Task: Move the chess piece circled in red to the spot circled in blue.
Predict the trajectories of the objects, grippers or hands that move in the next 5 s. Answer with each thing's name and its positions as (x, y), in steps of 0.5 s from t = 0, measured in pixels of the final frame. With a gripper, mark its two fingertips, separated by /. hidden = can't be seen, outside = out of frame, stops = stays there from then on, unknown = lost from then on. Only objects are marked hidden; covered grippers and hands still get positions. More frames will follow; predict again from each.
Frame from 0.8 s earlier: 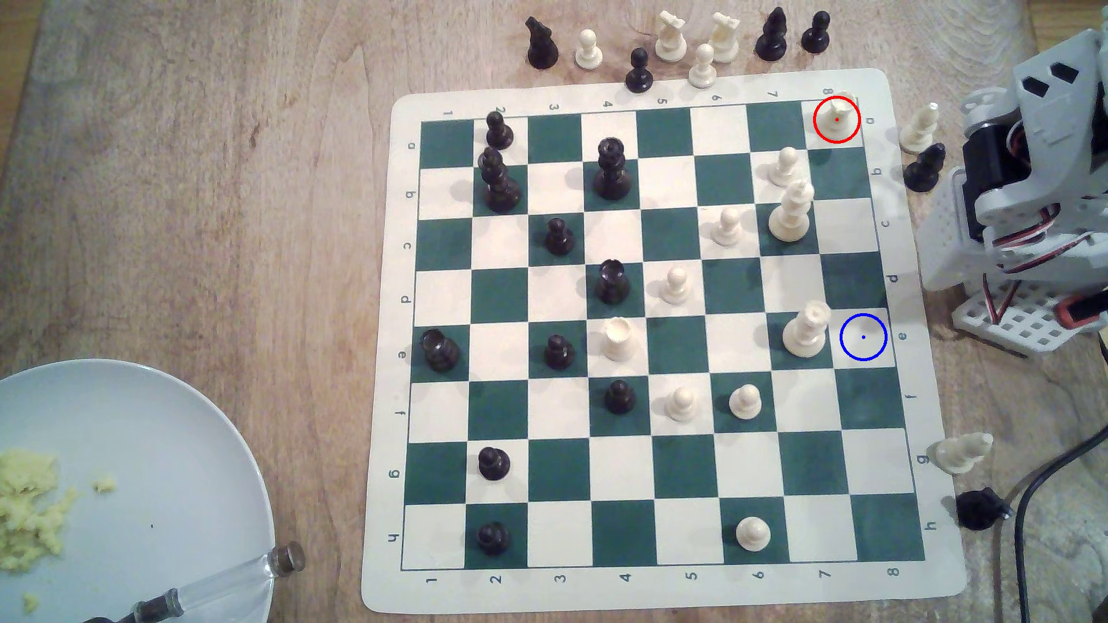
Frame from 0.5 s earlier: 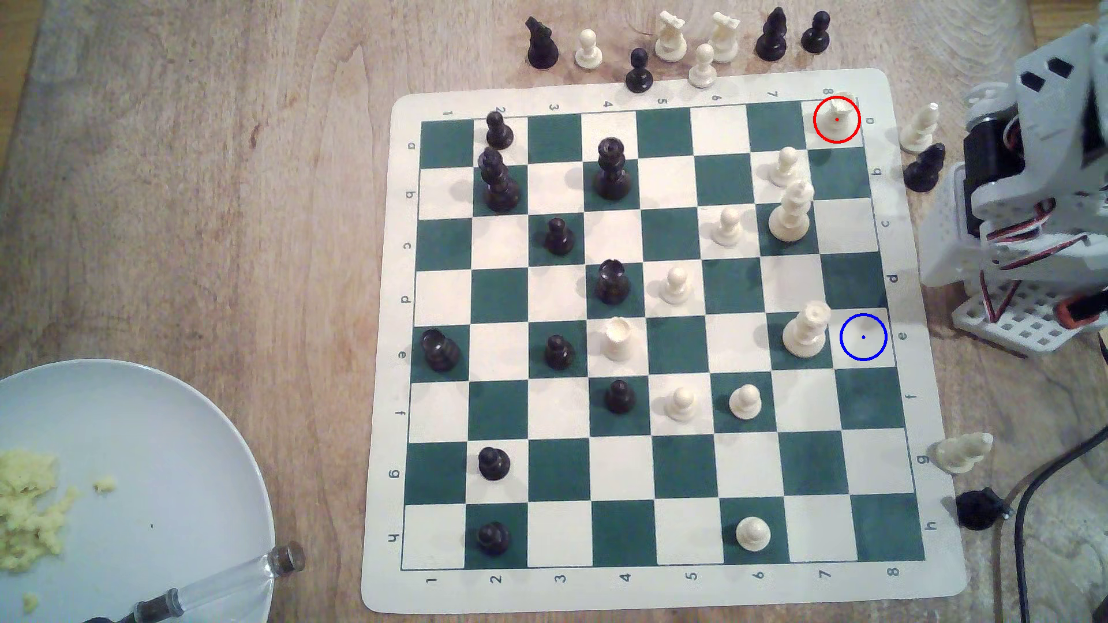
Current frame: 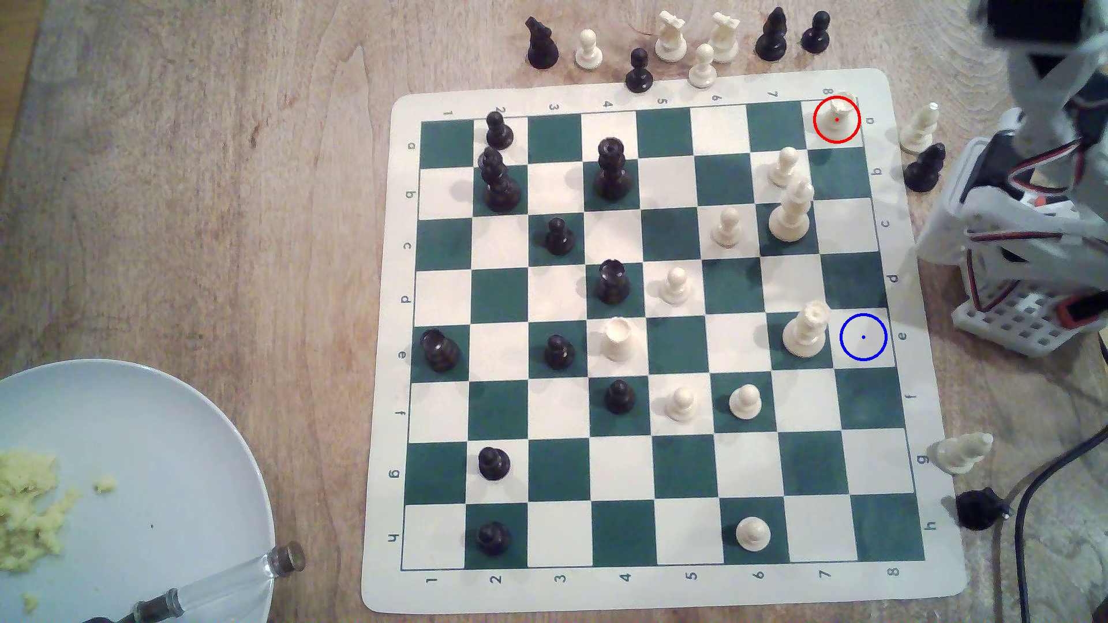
gripper: outside outside (820, 16)/(820, 15) (877, 112)/(886, 104) (862, 113)/(880, 97) (852, 143)/(874, 123) (848, 142)/(871, 122) (833, 114)/(856, 94) (827, 110)/(849, 89) (820, 111)/(842, 90) (821, 111)/(833, 100)

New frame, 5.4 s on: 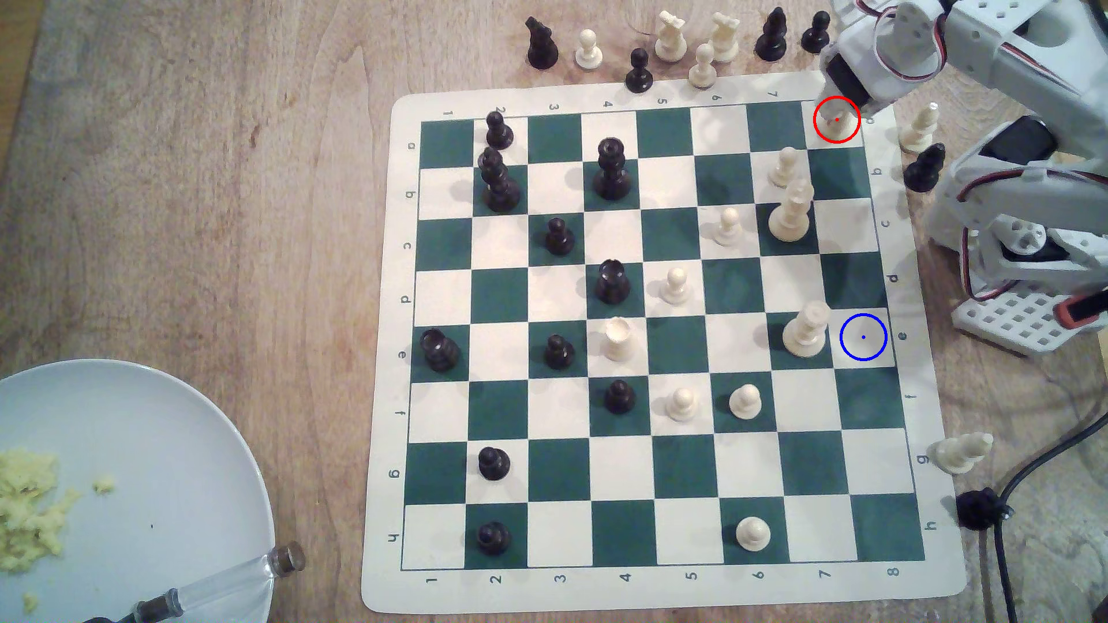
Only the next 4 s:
white pawn: (836, 119) (859, 161) (870, 209) (863, 269) (860, 322) (859, 329) stops
gripper: (821, 111)/(830, 102) (859, 137)/(867, 126) (862, 209)/(866, 195) (881, 272)/(878, 257) (868, 327)/(861, 313) (863, 334)/(857, 320) (865, 342)/(858, 329) (860, 346)/(854, 333) (865, 335)/(846, 293)

